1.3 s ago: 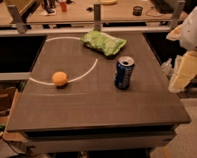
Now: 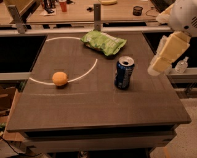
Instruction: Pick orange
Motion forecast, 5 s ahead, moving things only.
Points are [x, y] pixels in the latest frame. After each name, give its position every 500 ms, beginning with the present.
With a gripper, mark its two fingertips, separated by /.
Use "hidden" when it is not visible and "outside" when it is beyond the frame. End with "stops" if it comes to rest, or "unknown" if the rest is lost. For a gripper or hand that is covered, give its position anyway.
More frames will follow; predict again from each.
robot gripper: [153, 73]/[158, 20] [126, 68]/[138, 19] [100, 63]/[119, 18] [84, 69]/[98, 27] [79, 76]/[91, 35] [77, 83]/[89, 44] [75, 92]/[86, 54] [72, 98]/[84, 62] [67, 98]/[81, 64] [63, 97]/[77, 64] [58, 95]/[73, 63]

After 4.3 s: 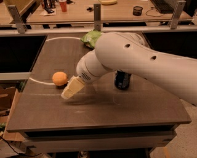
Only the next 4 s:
orange: [60, 79] [60, 79] [60, 79] [60, 79] [60, 79] [60, 78] [61, 73] [63, 68] [67, 60]
robot gripper: [64, 97]/[79, 64] [60, 96]/[75, 63] [56, 95]/[71, 63] [53, 94]/[67, 63] [50, 94]/[63, 63] [52, 84]/[57, 69] [53, 78]/[56, 66] [54, 72]/[58, 60] [58, 63]/[63, 53]

